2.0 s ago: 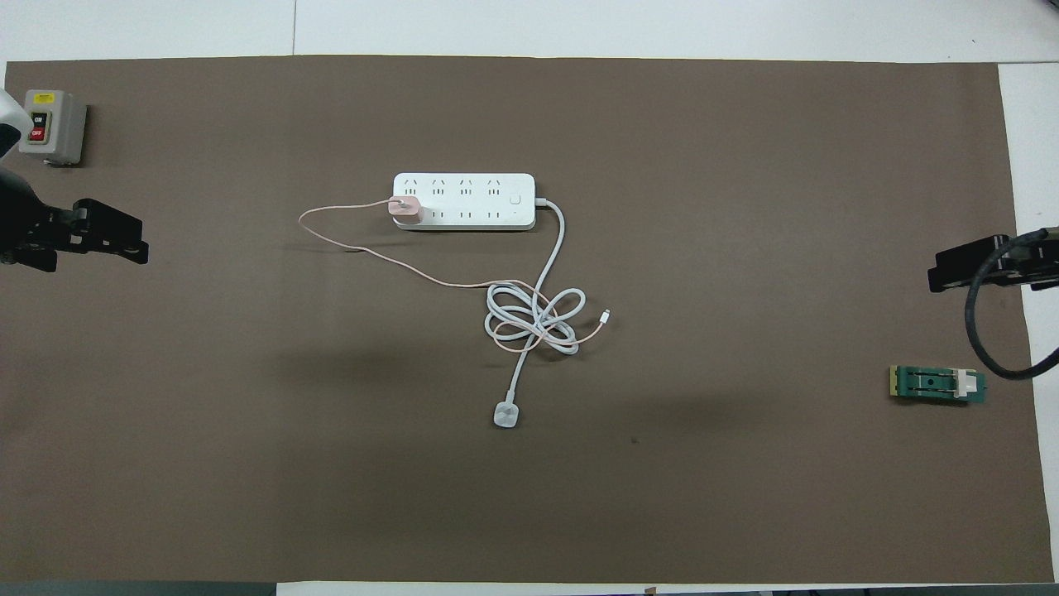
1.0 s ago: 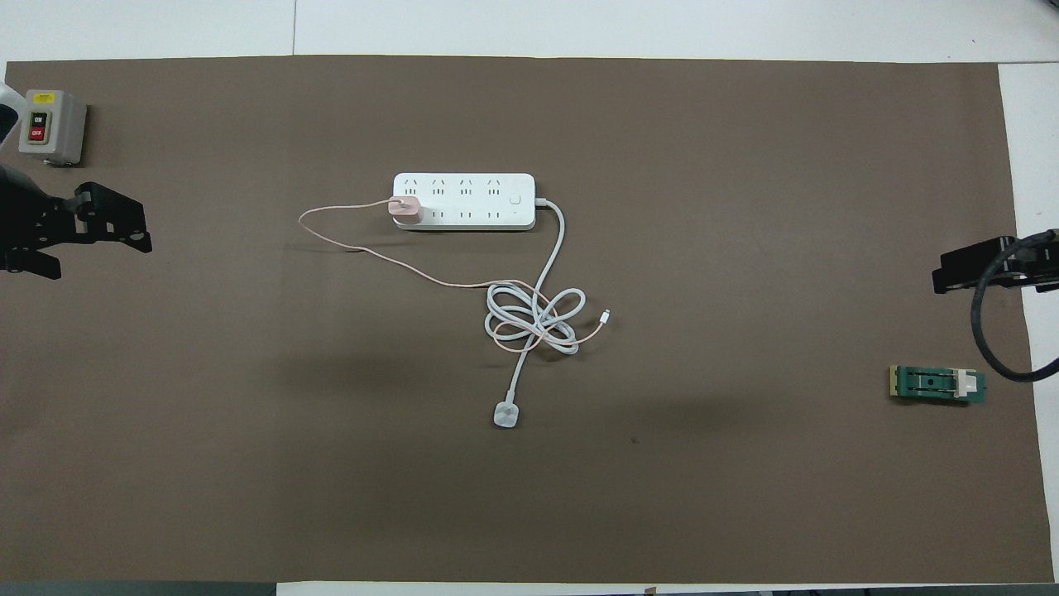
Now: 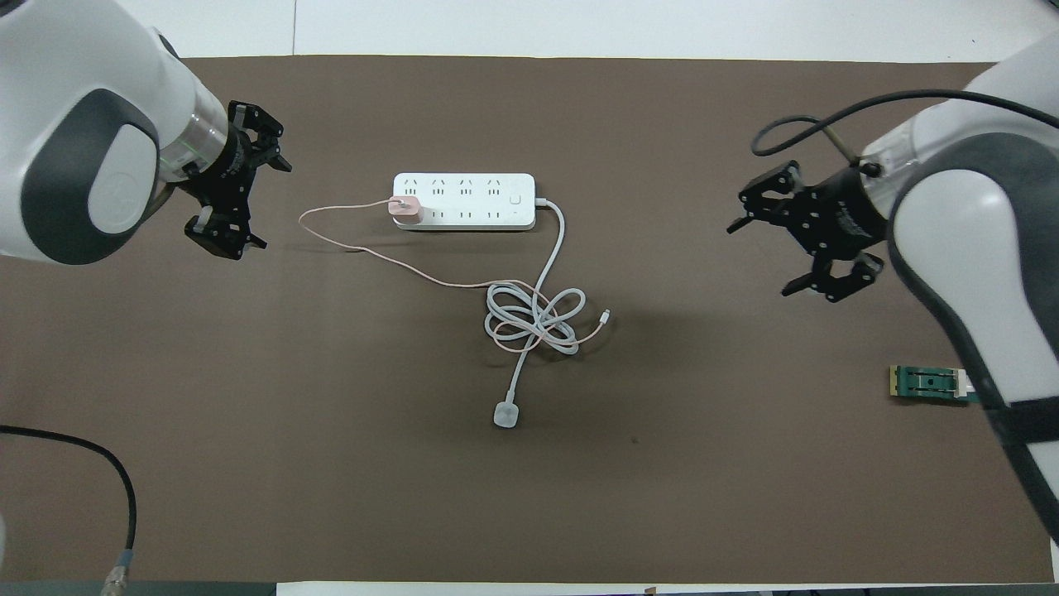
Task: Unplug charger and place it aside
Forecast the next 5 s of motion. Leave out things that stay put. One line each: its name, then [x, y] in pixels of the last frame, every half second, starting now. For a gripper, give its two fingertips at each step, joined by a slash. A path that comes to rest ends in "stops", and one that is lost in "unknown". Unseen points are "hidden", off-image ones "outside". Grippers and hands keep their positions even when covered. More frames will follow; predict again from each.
robot's left gripper: [280, 169]/[257, 239] [373, 170]/[364, 233] [416, 181]/[411, 240] [418, 188]/[412, 244] [417, 197]/[409, 241] [415, 202]/[412, 221] [415, 202]/[412, 221] [415, 202]/[412, 221] [415, 201]/[411, 219] [400, 197]/[396, 215] [399, 220]/[385, 235]
robot's right gripper: [784, 286]/[733, 230] [621, 260]/[602, 198] [525, 246]/[522, 190] [512, 229]/[509, 175] stops

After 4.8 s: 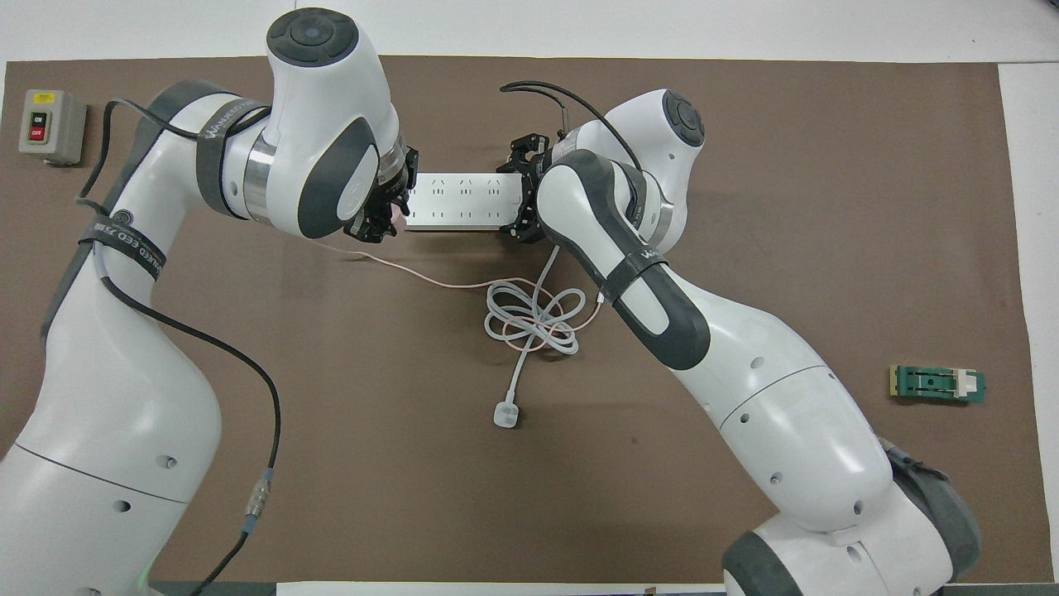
pink charger: [392, 212] [382, 221] [342, 216] [244, 240] [175, 272] [191, 305] [196, 322] stops
robot's left gripper: [400, 211]/[390, 228] [400, 225]/[384, 239] [363, 220]/[344, 230] [220, 227]/[197, 232] [181, 284]/[158, 286] [194, 314]/[177, 315] [200, 325]/[162, 330] [181, 299]/[137, 304] [147, 281]/[86, 290] [86, 277]/[7, 293] [47, 265]/outside
robot's right gripper: [505, 228]/[501, 174] [503, 225]/[500, 170] [539, 192]/[535, 132] [658, 159]/[643, 86] [798, 167]/[745, 109] [901, 142]/[822, 128] [1036, 184]/[944, 190] [1026, 265]/[936, 268] [1040, 267]/[946, 271] stops

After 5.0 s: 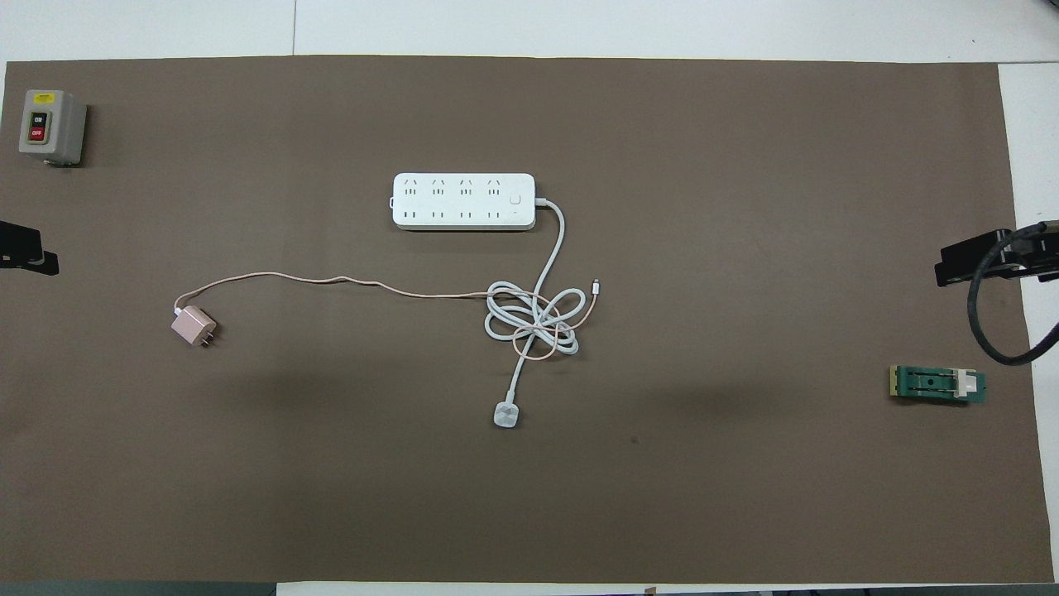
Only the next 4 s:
robot's left gripper: [46, 265]/outside [74, 256]/outside [83, 257]/outside [95, 270]/[9, 283] [109, 270]/[22, 278] [116, 271]/[30, 278] [118, 260]/[33, 267] [127, 254]/[42, 260] [127, 254]/[43, 260]

